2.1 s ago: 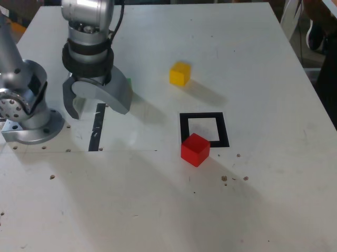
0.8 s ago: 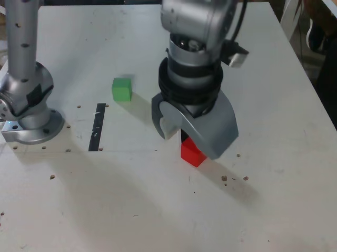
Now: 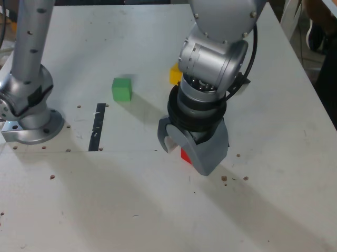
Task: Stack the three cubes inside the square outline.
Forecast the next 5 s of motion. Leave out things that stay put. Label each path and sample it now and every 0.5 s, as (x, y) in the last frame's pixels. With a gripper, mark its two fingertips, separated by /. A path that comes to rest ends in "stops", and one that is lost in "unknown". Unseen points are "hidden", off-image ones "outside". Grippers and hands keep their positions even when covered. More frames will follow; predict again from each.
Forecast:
red cube: (195, 150) (196, 149) (192, 146) (194, 131) (196, 115) (200, 118) (203, 123) stops
gripper: (205, 172)/(180, 150) (199, 165)/(184, 153) (192, 158)/(181, 151) (195, 120)/(182, 118) (198, 115)/(186, 114) (205, 134)/(192, 133) (222, 132)/(194, 129) (229, 123)/(185, 117) (219, 69)/(177, 59) (199, 67)/(166, 51) (190, 86)/(163, 72)

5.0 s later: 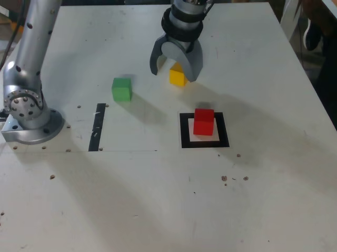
yellow cube: (180, 74) (179, 74) (177, 68) (184, 67) (198, 82) (200, 100) (203, 105) (204, 109) stops
gripper: (190, 86)/(163, 72) (181, 80)/(167, 73) (177, 76)/(169, 72) (191, 58)/(183, 55) (197, 90)/(188, 88) (204, 110)/(194, 107) (204, 113)/(195, 110) (205, 113)/(195, 109) (235, 121)/(194, 106) (209, 87)/(164, 72) (170, 85)/(130, 75)

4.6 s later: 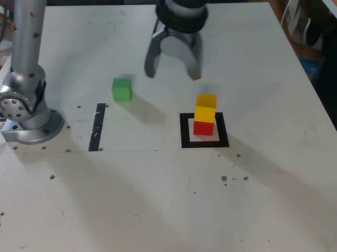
green cube: (122, 89) (122, 89) (122, 89) (122, 89) (124, 81) (131, 70) (160, 70) (201, 76) (204, 83) (204, 88) (205, 91)
gripper: (200, 85)/(156, 70) (155, 91)/(116, 80) (140, 95)/(106, 84) (129, 96)/(112, 92) (128, 96)/(117, 93) (131, 70)/(122, 68) (171, 80)/(161, 77) (205, 82)/(194, 79) (207, 89)/(197, 86) (209, 95)/(195, 90) (211, 102)/(196, 96)

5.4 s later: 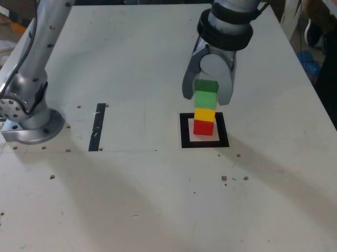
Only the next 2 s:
gripper: (232, 108)/(195, 95) (239, 102)/(193, 85) (191, 80)/(143, 64) (148, 100)/(101, 88) (117, 123)/(73, 107)

